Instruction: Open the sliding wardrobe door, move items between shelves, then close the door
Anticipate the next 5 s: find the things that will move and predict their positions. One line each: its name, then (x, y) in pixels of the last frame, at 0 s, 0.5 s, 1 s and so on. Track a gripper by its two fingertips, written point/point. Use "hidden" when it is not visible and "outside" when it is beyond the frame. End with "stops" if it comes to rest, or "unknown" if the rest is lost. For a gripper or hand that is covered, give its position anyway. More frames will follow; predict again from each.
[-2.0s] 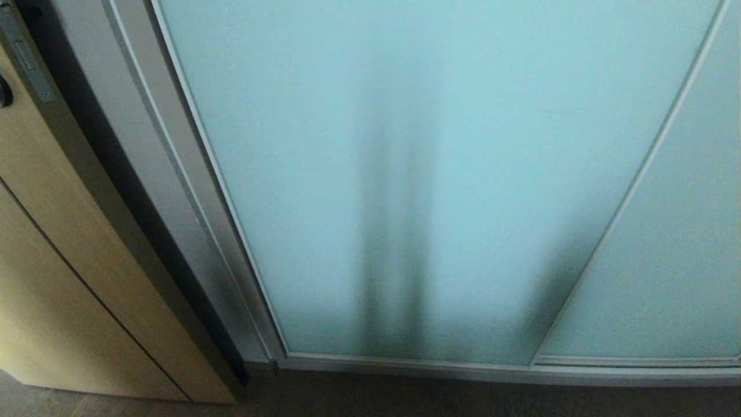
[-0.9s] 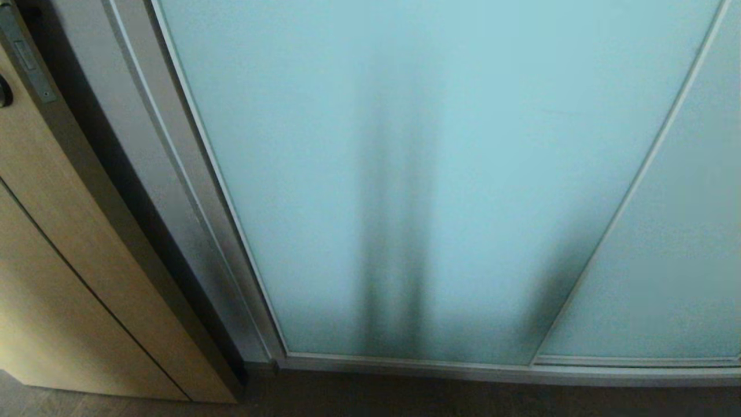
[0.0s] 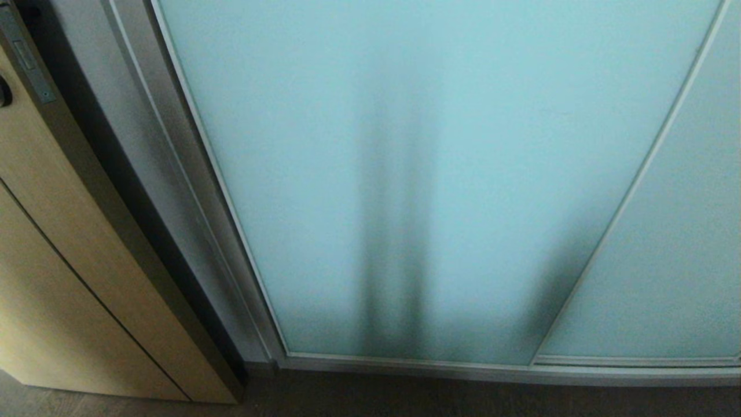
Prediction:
frosted glass sliding wardrobe door: (425, 158) (425, 158) (425, 158) (425, 158) (425, 158) (425, 158) (425, 158) (429, 158) (444, 158) (470, 160) (500, 163)
robot's left gripper: outside (24, 61)/(26, 61) (101, 86)/(102, 85) (136, 107)/(137, 107) (154, 113)/(155, 113) (163, 118)/(164, 117) (173, 119)/(174, 119) (182, 123)/(183, 123) (204, 124)/(205, 124) (230, 120)/(231, 120) (268, 119)/(269, 119)

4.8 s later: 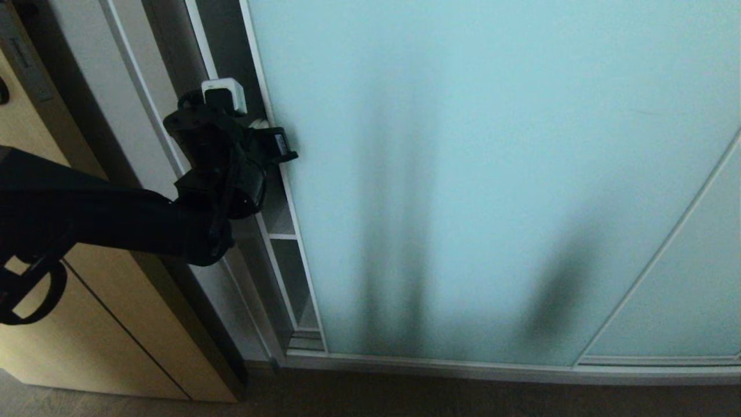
frosted glass sliding wardrobe door: (487, 161) (520, 165) (547, 169) (573, 174) (599, 178) (616, 184) (629, 189) (639, 193) (647, 197) (655, 204) (657, 205)
robot's left gripper: (252, 118)/(253, 118) (302, 125)/(303, 124) (357, 137)/(358, 137) (292, 100)/(293, 100) (160, 90)/(161, 90) outside outside outside outside stops

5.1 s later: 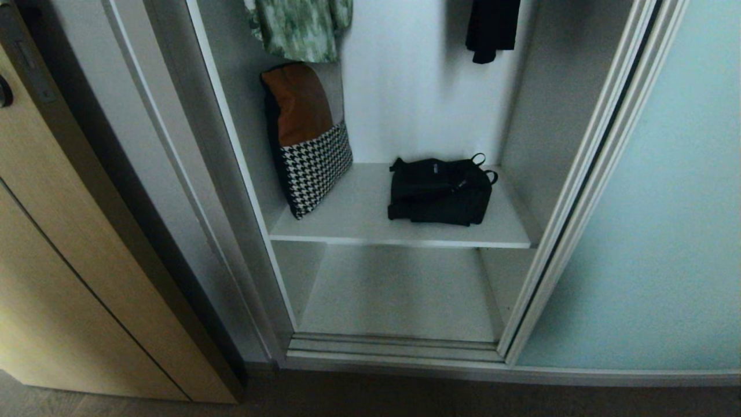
frosted glass sliding wardrobe door: (658, 205) (658, 205) (658, 205) (659, 206) (662, 207) (666, 209) (675, 226) (685, 249) (684, 247) (692, 274) (693, 284)
black backpack: (439, 191) (439, 191) (439, 191) (441, 191) (446, 191) (452, 191) (472, 191) (498, 190) (496, 190) (503, 198) (505, 201)

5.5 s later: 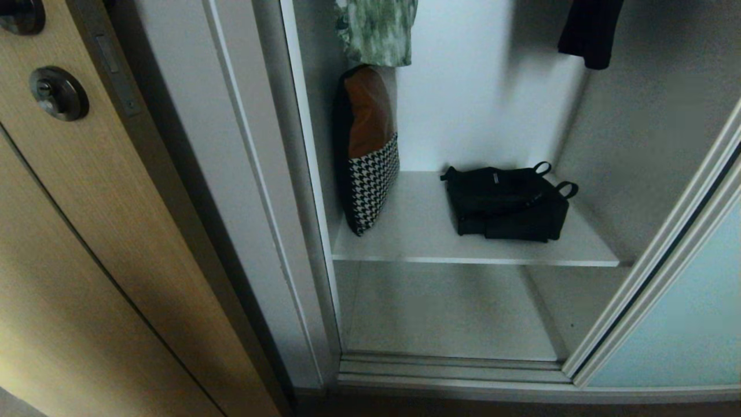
robot's right gripper: outside outside outside outside outside outside outside (644, 192)/(645, 192) (578, 188)/(579, 189) (548, 198)/(574, 207) (539, 201)/(575, 214)

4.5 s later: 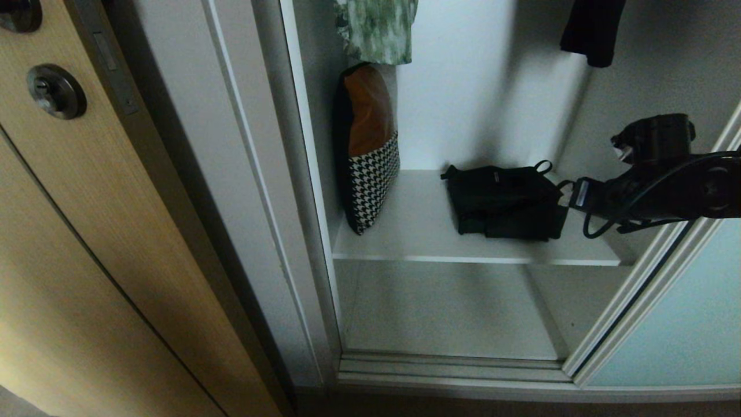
black backpack: (507, 204) (507, 204) (507, 204) (507, 204) (507, 204) (507, 204) (507, 204) (510, 205) (517, 210) (524, 215) (547, 227)
robot's right gripper: (549, 196)/(574, 206) (540, 201)/(576, 214) (530, 195)/(566, 211) (528, 193)/(562, 211) (520, 204)/(552, 221) (517, 198)/(548, 215) (517, 205)/(539, 217) (521, 213)/(524, 215) (529, 211)/(532, 213) (549, 203)/(553, 205) (576, 192)/(580, 194)

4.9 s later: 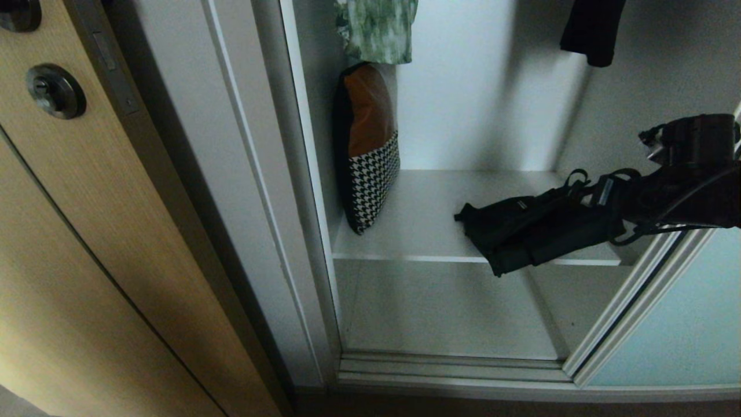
frosted glass sliding wardrobe door: (695, 294) (695, 294) (695, 294) (695, 294) (695, 294) (695, 294) (695, 294) (691, 276) (684, 245) (677, 215) (673, 199)
black backpack: (543, 226) (576, 237) (616, 263) (636, 297) (656, 331) (667, 368) (671, 387) (671, 393) (670, 394) stops
robot's right gripper: (572, 195)/(576, 197) (606, 174)/(611, 176) (643, 172)/(648, 174) (676, 181)/(682, 183) (706, 231)/(712, 233) outside outside (737, 331)/outside (735, 335)/(740, 338) stops

